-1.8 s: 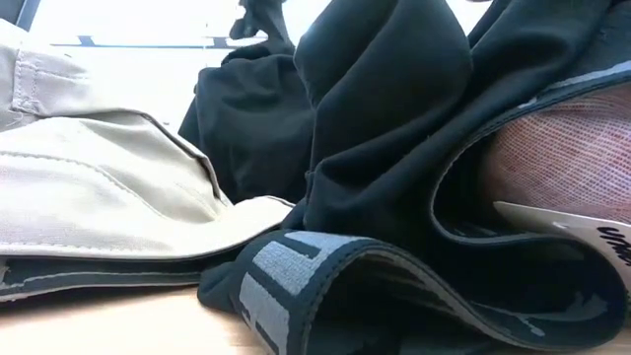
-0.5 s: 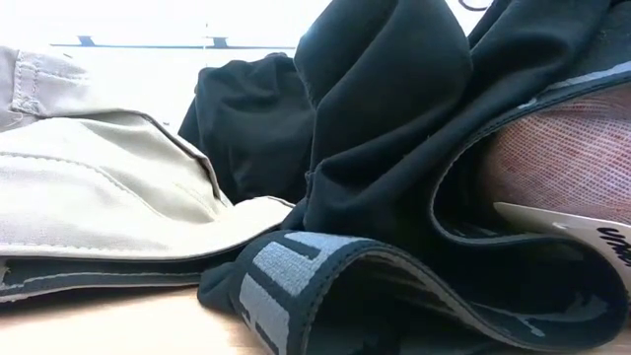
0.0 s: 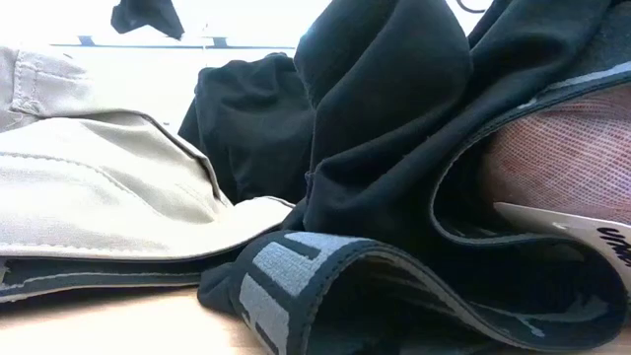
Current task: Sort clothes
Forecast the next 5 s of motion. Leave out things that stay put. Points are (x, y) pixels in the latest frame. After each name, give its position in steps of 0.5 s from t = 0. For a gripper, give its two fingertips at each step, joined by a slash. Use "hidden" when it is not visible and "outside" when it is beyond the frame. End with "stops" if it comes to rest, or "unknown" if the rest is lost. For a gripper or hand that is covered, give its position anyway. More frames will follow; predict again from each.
black garment: (260, 132) (260, 132) (260, 132) (249, 130) (239, 128) (246, 126) (254, 123) (262, 120) stops
left gripper: (180, 38)/(120, 32) (161, 91)/(151, 99) (178, 132)/(172, 138) (183, 90)/(176, 94) (188, 47)/(181, 50) (226, 43)/(220, 47) (264, 39)/(258, 43) (302, 35)/(296, 39) (290, 90)/(283, 94) (292, 88)/(283, 94) (300, 43)/(293, 54)

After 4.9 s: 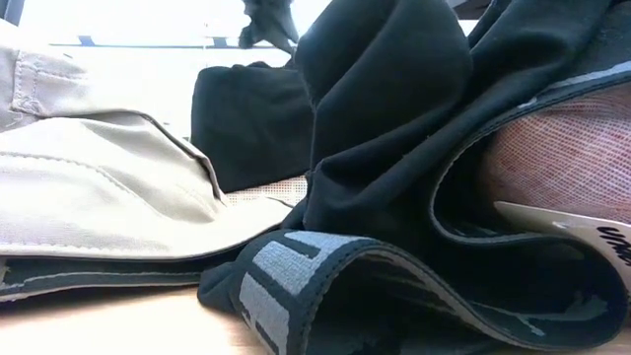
black garment: (262, 124) (262, 124) (262, 124) (262, 124) (262, 124) (262, 124) (262, 124) (263, 124) (273, 112) (288, 47) (297, 87)
left gripper: (300, 43)/(293, 54) outside (187, 24)/(123, 26) (173, 72)/(116, 68) (173, 118)/(124, 117) (185, 141)/(142, 145) (201, 153)/(169, 159) (207, 156)/(185, 163) (218, 101)/(158, 115) outside (304, 85)/(297, 91)

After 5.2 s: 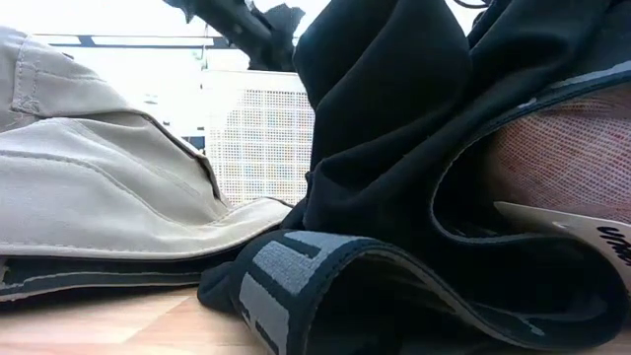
black garment: (301, 104) (311, 133) hidden hidden hidden hidden hidden hidden hidden hidden hidden
black underwear with lettered waistband: (426, 187) (426, 187) (426, 187) (426, 187) (426, 187) (426, 187) (426, 187) (425, 187) (423, 187) (420, 187) (405, 176)
left gripper: (304, 85)/(297, 91) (308, 107)/(297, 113) (319, 129)/(308, 135) (314, 82)/(304, 91) (308, 36)/(300, 47) (210, 4)/(195, 9) (163, 17)/(150, 17) (141, 34)/(131, 34) (123, 50)/(114, 51) (112, 58)/(105, 61) (113, 57)/(107, 60)
right gripper: outside outside outside outside outside (446, 54)/(483, 61) (428, 58)/(471, 66) (424, 67)/(462, 74) (424, 78)/(454, 83) (427, 77)/(446, 82) (432, 67)/(442, 71)

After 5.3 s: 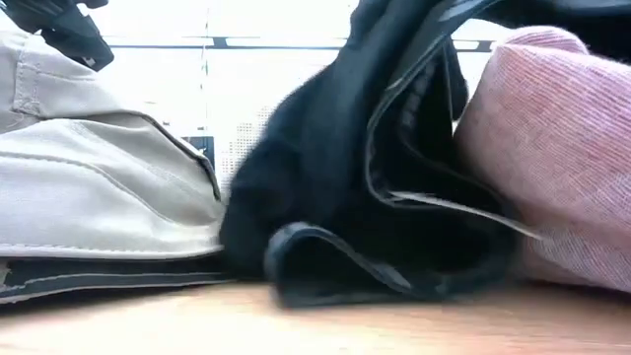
black underwear with lettered waistband: (385, 160) (357, 75) (369, 52) (376, 31) (357, 43) (357, 78) (357, 99) hidden hidden hidden hidden
left gripper: (113, 57)/(107, 60) (115, 55)/(108, 58) (121, 39)/(121, 51) (125, 26)/(132, 44) (126, 27)/(133, 45) stops
right gripper: outside outside outside outside (349, 4)/(359, 8) (344, 51)/(354, 55) (335, 94)/(345, 98) (324, 105)/(338, 112) (329, 65)/(342, 78) (368, 29)/(378, 44) outside

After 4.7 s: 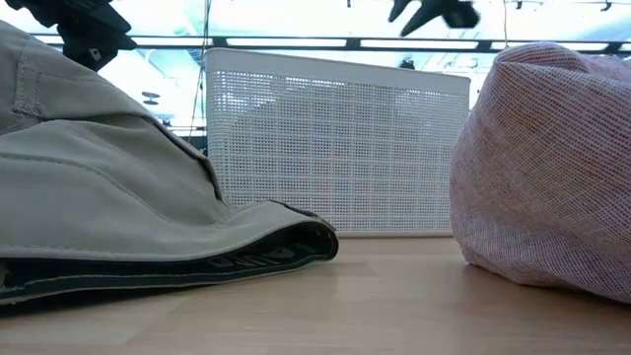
pink woven garment: (550, 171) (550, 171) (550, 171) (550, 171) (548, 173) (545, 177) (541, 181) (538, 147) (476, 103) (384, 62) (354, 32)
left gripper: (131, 28)/(137, 45) (131, 28)/(137, 45) (130, 27)/(136, 45) (128, 26)/(134, 45) (129, 26)/(134, 45) (131, 27)/(136, 46) (134, 28)/(139, 46) (135, 27)/(140, 46) (141, 25)/(145, 43) (151, 24)/(153, 40) (155, 22)/(157, 39)
right gripper: (389, 21)/(401, 35) outside (603, 33)/(626, 20) (599, 51)/(628, 49) (589, 73)/(618, 77) (577, 87)/(599, 92) (564, 101)/(580, 106) (580, 47)/(592, 51) outside outside outside

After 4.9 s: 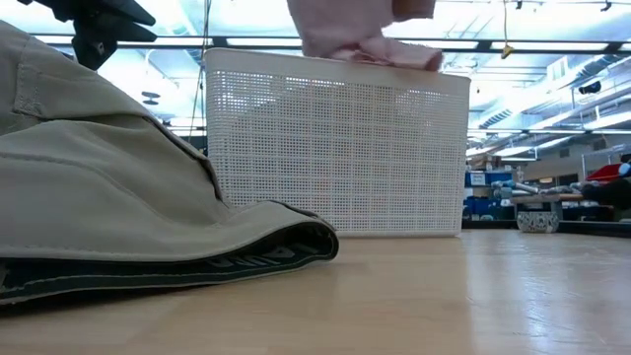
pink woven garment: (360, 28) (329, 49) hidden hidden hidden hidden hidden hidden hidden hidden hidden
left gripper: (155, 22)/(157, 38) (158, 26)/(158, 41) (157, 28)/(157, 43) (156, 30)/(156, 45) (147, 26)/(149, 43) (138, 22)/(141, 41) (127, 19)/(132, 37) (122, 4)/(121, 20) (167, 33)/(160, 67) (132, 9)/(138, 42) outside
right gripper: outside (333, 8)/(345, 12) (322, 99)/(333, 103) (321, 128)/(335, 132) (341, 79)/(354, 87) (361, 30)/(373, 41) (385, 0)/(397, 8) outside outside outside outside

